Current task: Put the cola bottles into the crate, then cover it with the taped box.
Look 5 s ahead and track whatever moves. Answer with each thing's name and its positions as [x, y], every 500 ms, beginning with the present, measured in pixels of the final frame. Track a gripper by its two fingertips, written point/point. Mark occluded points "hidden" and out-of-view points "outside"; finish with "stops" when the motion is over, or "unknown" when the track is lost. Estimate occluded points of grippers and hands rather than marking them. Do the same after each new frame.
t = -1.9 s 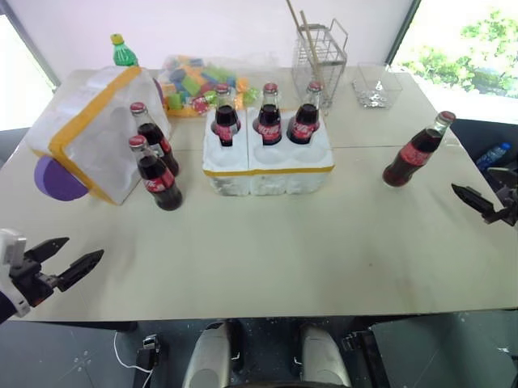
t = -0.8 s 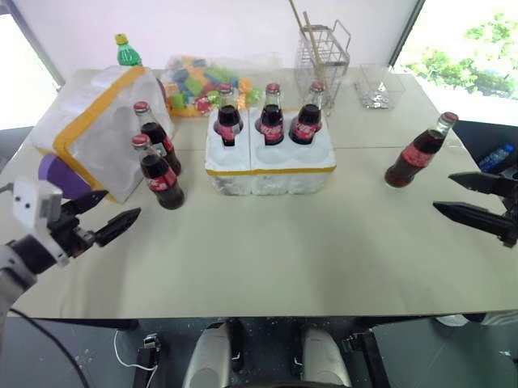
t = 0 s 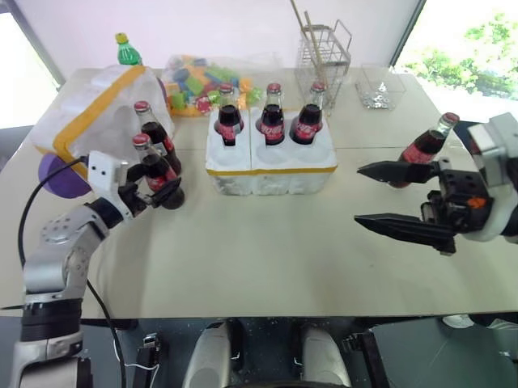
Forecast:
glass cola bottle: [160, 175] [174, 165] [239, 110] [276, 123] [284, 140] [277, 142] [281, 142] [282, 142] [282, 142] [286, 141] [281, 141]
glass cola bottle: [159, 141] [160, 140] [165, 139] [165, 138] [167, 138] hidden [169, 139] [169, 139] [172, 139] [162, 105] [220, 123]
glass cola bottle: [419, 154] [420, 154] [426, 156] [428, 156] [429, 156] [422, 155] [427, 156] [428, 156] [428, 156] [432, 158] [427, 156]
white foam box with yellow tape: [103, 133] [104, 132] [110, 130] [111, 128] [112, 128] [106, 130] [112, 128] [113, 128] [113, 128] [117, 126] [109, 126]
left gripper: [147, 165]/[181, 179] [168, 154]/[197, 165] [237, 102]/[266, 120] [275, 117]/[298, 135] [282, 126]/[305, 149] [221, 121]/[249, 148] [151, 142]/[184, 146] [152, 142]/[183, 141] [162, 139]/[190, 138] [160, 99]/[189, 108] [216, 124]/[242, 132]
right gripper: [356, 171]/[354, 217] [351, 170]/[346, 214] [351, 172]/[342, 214] [349, 177]/[336, 215] [353, 163]/[334, 198] [352, 161]/[331, 193] [341, 156]/[322, 188] [334, 152]/[315, 184] [333, 149]/[314, 182] [337, 155]/[318, 188] [339, 160]/[318, 192]

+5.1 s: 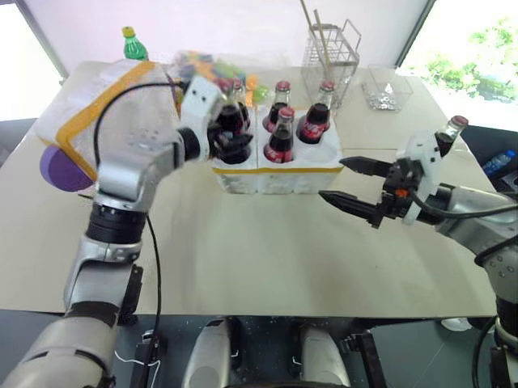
glass cola bottle: [280, 141] [282, 141] [282, 141] [280, 141] [280, 141] [275, 141] stops
glass cola bottle: [231, 126] [236, 137] [238, 141] [235, 141] [235, 141] [230, 142] [224, 142] stops
glass cola bottle: [427, 155] [427, 156] [427, 156] [426, 156] [426, 156] [423, 139] [409, 90] [332, 101] [322, 125] [317, 140] [314, 140]
white foam box with yellow tape: [108, 126] [111, 126] [109, 127] [109, 128] [108, 129] [101, 131] stops
left gripper: [227, 129]/[253, 137] [228, 134]/[257, 143] [186, 109]/[215, 127] [234, 178]/[247, 212] [257, 168]/[271, 205] [258, 167]/[272, 204] [252, 158]/[268, 195] [241, 149]/[259, 184] [235, 147]/[252, 181] [223, 146]/[242, 182] [90, 116]/[124, 149]
right gripper: [339, 161]/[318, 192] [335, 158]/[314, 190] [368, 167]/[342, 192] [435, 168]/[397, 176] [450, 155]/[415, 157] [437, 132]/[409, 137] [420, 83]/[392, 91] [340, 94]/[316, 108] [332, 116]/[307, 132] [328, 122]/[301, 142] [372, 90]/[354, 125]

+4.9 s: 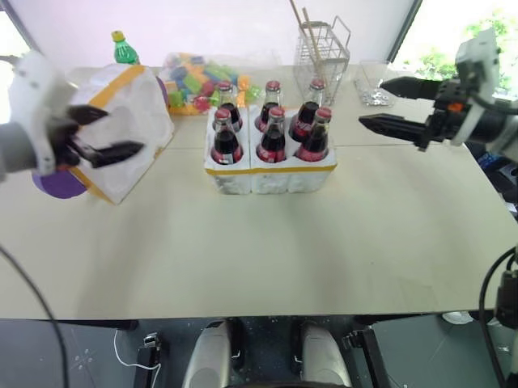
white foam box with yellow tape: [99, 132] [95, 133] [93, 133] [101, 127] [101, 122] [158, 100] [229, 73] [276, 87] [278, 103] [278, 113] [278, 113]
left gripper: [109, 113]/[145, 145] [11, 128]/[42, 161] [42, 149]/[68, 175] [61, 154]/[81, 173] [58, 150]/[77, 168] [102, 126]/[116, 143] [159, 98]/[167, 114] [189, 83]/[193, 103] [177, 92]/[180, 123] [152, 118]/[162, 153] [124, 149]/[147, 179]
right gripper: [379, 85]/[359, 120] [345, 110]/[338, 148] [340, 110]/[330, 147] [344, 112]/[331, 151] [346, 112]/[332, 151] [354, 114]/[338, 151] [364, 118]/[344, 152] [373, 121]/[349, 153] [370, 121]/[347, 153] [377, 130]/[355, 159] [389, 143]/[369, 169]

